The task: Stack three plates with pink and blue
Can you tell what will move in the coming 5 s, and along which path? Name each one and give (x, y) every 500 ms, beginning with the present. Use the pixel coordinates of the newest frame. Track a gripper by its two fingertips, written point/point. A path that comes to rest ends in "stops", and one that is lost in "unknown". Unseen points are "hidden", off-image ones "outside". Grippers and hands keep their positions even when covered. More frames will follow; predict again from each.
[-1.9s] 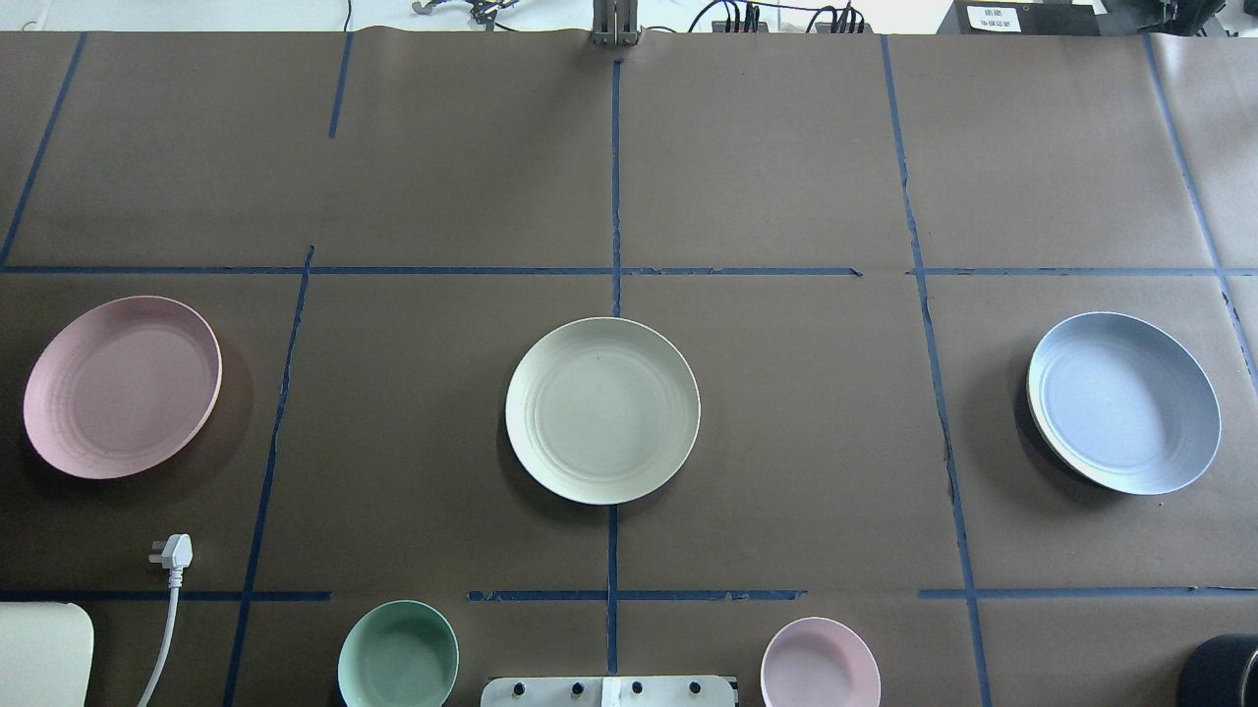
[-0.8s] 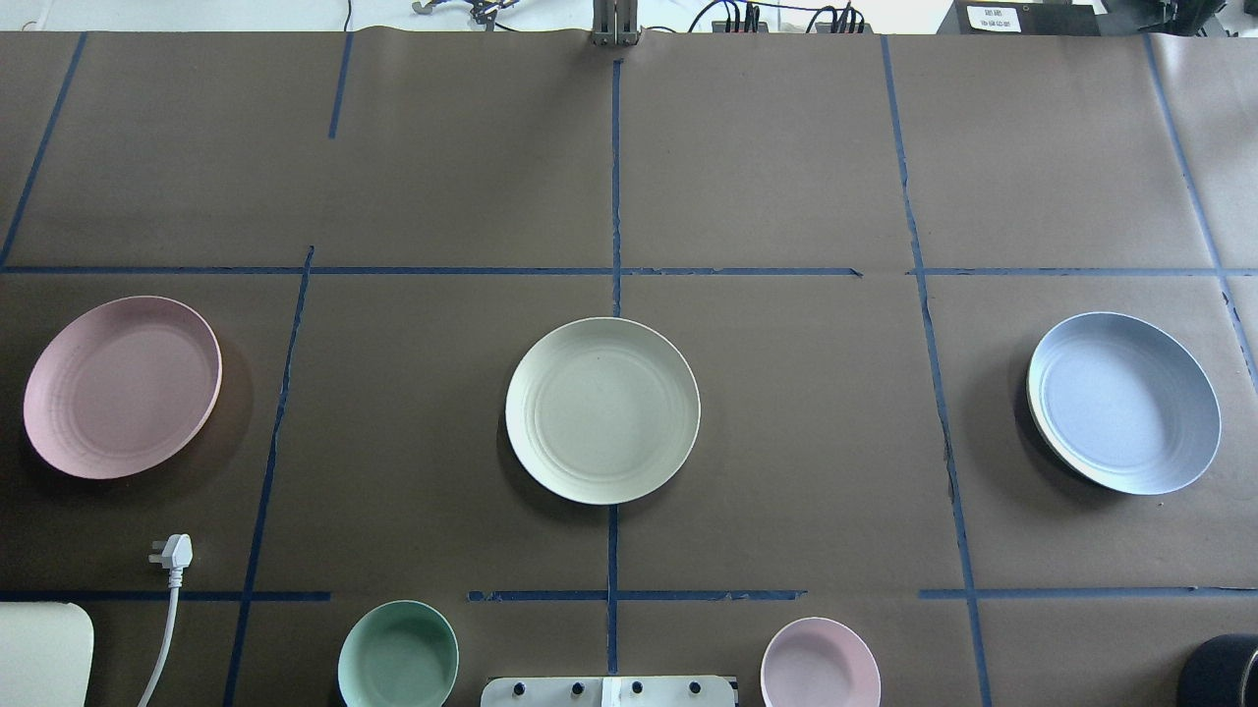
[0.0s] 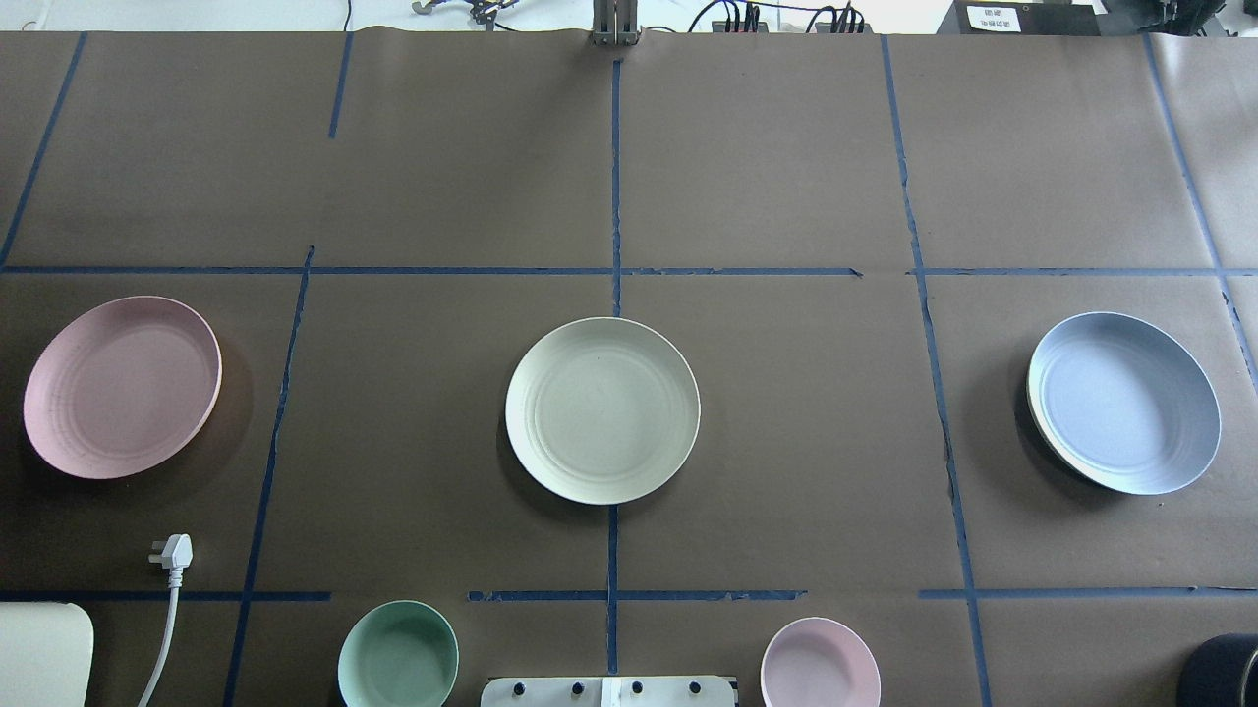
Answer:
pink plate: (122, 387) (122, 387) (128, 384) (223, 336) (366, 349) (511, 365) (595, 387) (603, 407) stops
blue plate: (1124, 403) (1124, 403) (1124, 403) (1124, 403) (1124, 403) (1124, 403) (1124, 403) (1124, 403) (1124, 403) (1124, 403) (1072, 387)
robot's left gripper: outside outside/(41, 365) (47, 376)/(82, 378) (137, 328)/(140, 328) (344, 303)/(346, 302) (493, 362)/(496, 362) (509, 386)/(515, 386) (468, 360)/(527, 364) (452, 336)/(514, 338) stops
robot's right gripper: outside outside outside outside outside outside outside (1212, 326)/outside (1173, 370)/(1235, 368) (1177, 387)/(1209, 385) (1139, 360)/(1143, 360)

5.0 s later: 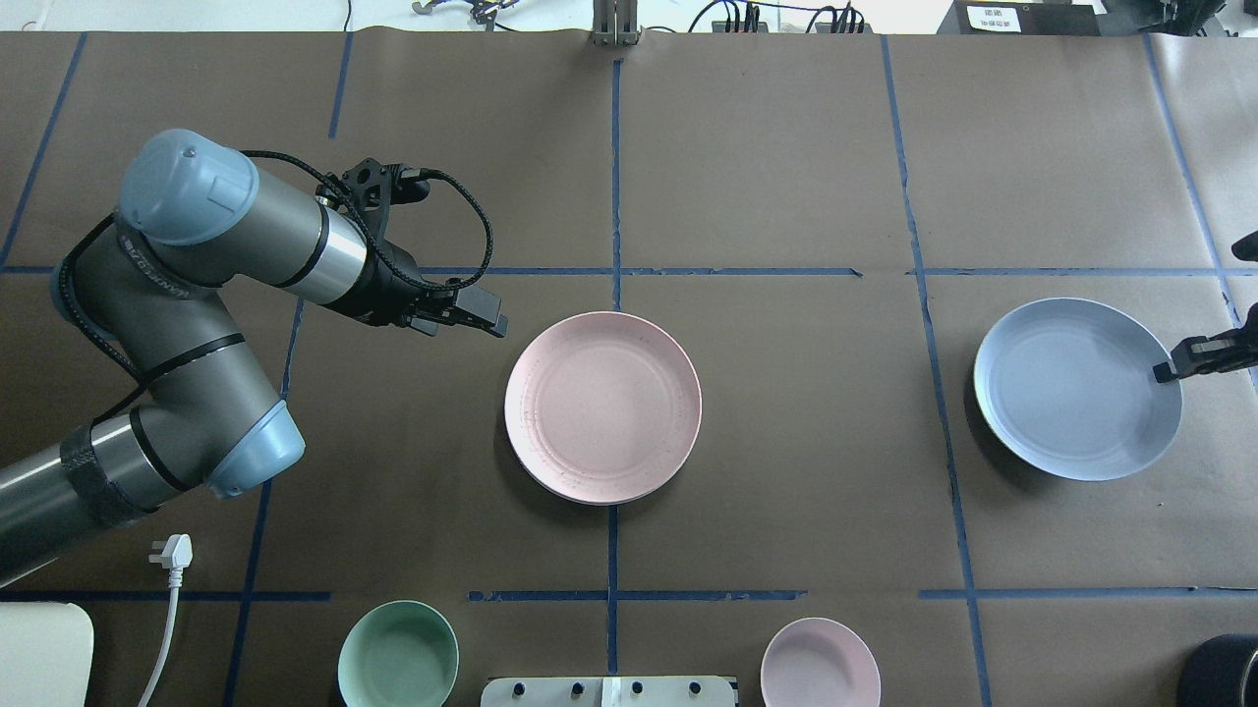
blue plate: (1077, 389) (830, 321) (659, 383) (610, 411) stops
robot's left gripper: (444, 330)/(506, 333) (446, 330)/(509, 332) (433, 300)/(496, 300) (426, 284)/(490, 283) (404, 273)/(467, 270) (214, 228)/(278, 236) outside outside outside outside outside
robot's right gripper: (1141, 361)/(1145, 361) (887, 318)/(891, 319) (724, 391)/(727, 392) (702, 414)/(709, 415) (761, 316)/(815, 335) (1011, 236)/(1075, 253) outside outside outside outside outside

